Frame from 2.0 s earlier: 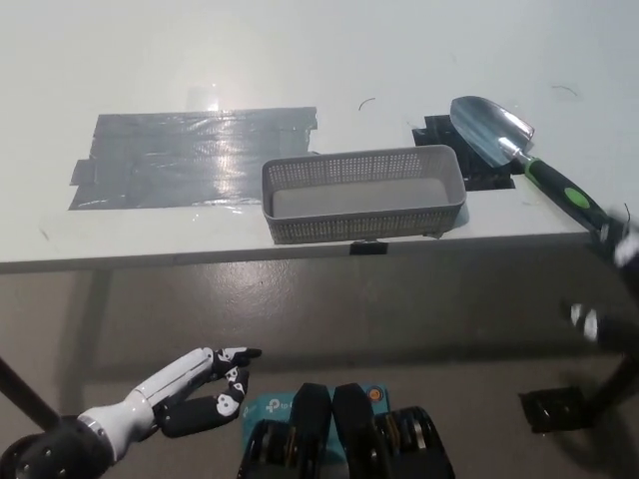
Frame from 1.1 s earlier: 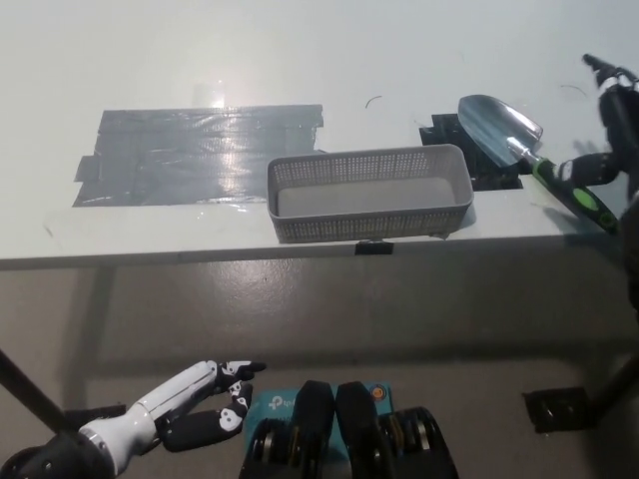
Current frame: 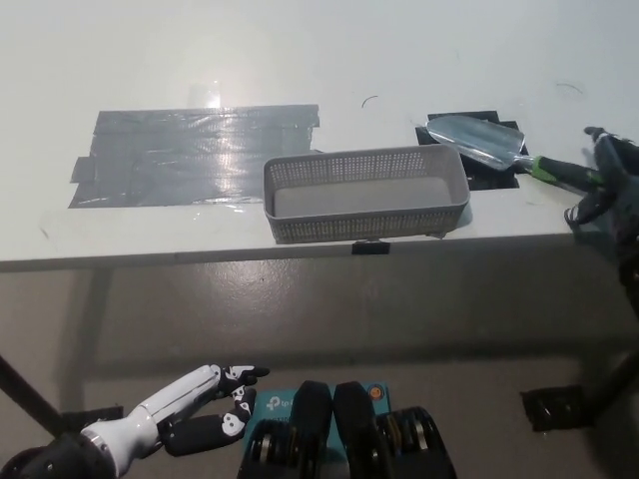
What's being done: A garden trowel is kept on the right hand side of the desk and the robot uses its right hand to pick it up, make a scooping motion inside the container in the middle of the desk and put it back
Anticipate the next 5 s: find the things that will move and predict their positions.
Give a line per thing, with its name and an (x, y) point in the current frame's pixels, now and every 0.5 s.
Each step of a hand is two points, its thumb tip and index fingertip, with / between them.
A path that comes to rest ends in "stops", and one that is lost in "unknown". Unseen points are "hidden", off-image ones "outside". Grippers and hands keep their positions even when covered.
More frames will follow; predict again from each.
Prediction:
garden trowel with black and green handle: (517, 160) (523, 163) (530, 164) (527, 158) (528, 158) (550, 149) (562, 149) (591, 130) (573, 128) (558, 61) (520, 98)
left robot hand: (250, 390)/(270, 371) (253, 388)/(273, 369) (255, 375)/(275, 357) (260, 365)/(281, 346) (261, 367)/(282, 349) (263, 375)/(284, 357) (261, 382)/(282, 364) (259, 385)/(279, 367) stops
right robot hand: (567, 218)/(585, 130) (553, 208)/(561, 130) (574, 205)/(581, 156) (577, 205)/(570, 162) (582, 205)/(570, 160) (585, 208)/(578, 157) (623, 205)/(618, 159) outside outside outside (624, 112)/(597, 76)

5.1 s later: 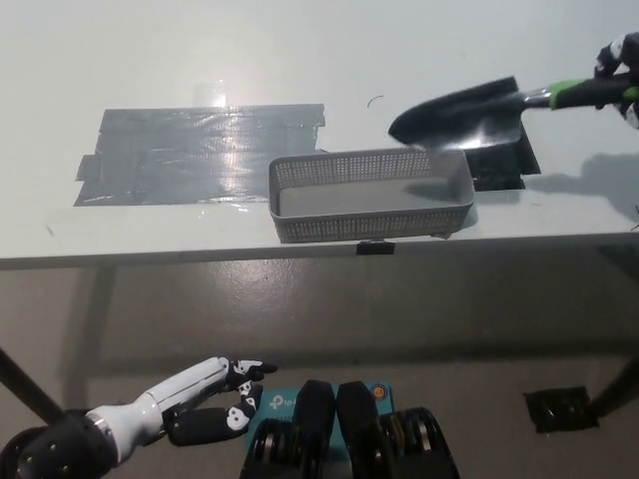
garden trowel with black and green handle: (512, 106) (514, 160) (519, 156) (477, 106) (480, 116) (502, 143) (479, 149) (433, 154) (401, 174) (374, 190) (381, 168)
left robot hand: (257, 385)/(278, 368) (260, 386)/(280, 368) (262, 389)/(283, 371) (267, 382)/(287, 365) (268, 376)/(289, 359) (269, 380)/(289, 362) (272, 382)/(293, 365) (277, 380)/(298, 362) (280, 382)/(301, 365) (283, 389)/(304, 372) (281, 401)/(302, 384)
right robot hand: (624, 112)/(597, 76) (612, 166)/(580, 133) (611, 169)/(583, 134) (574, 84)/(540, 57) (579, 80)/(541, 56) (599, 112)/(561, 84) (576, 125)/(538, 94) (530, 136)/(491, 105) (496, 169)/(463, 140) (466, 205)/(445, 175) (468, 194)/(449, 150)

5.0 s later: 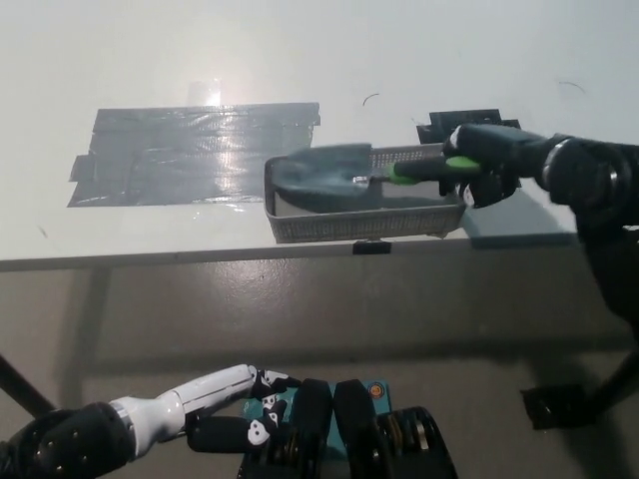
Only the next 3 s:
garden trowel with black and green handle: (378, 173) (414, 104) (483, 62) (568, 111) (524, 147) (509, 171) (508, 173)
left robot hand: (282, 401)/(303, 384) (278, 404)/(298, 388) (273, 423)/(292, 407) (267, 431)/(287, 415) (265, 430)/(285, 414) (260, 426)/(280, 409) (256, 432)/(276, 414)
right robot hand: (465, 198)/(445, 155) (515, 140)/(496, 89) (582, 103)/(571, 50) (635, 164)/(629, 144) (595, 197)/(588, 151) (575, 229)/(572, 156) (589, 214)/(584, 127)

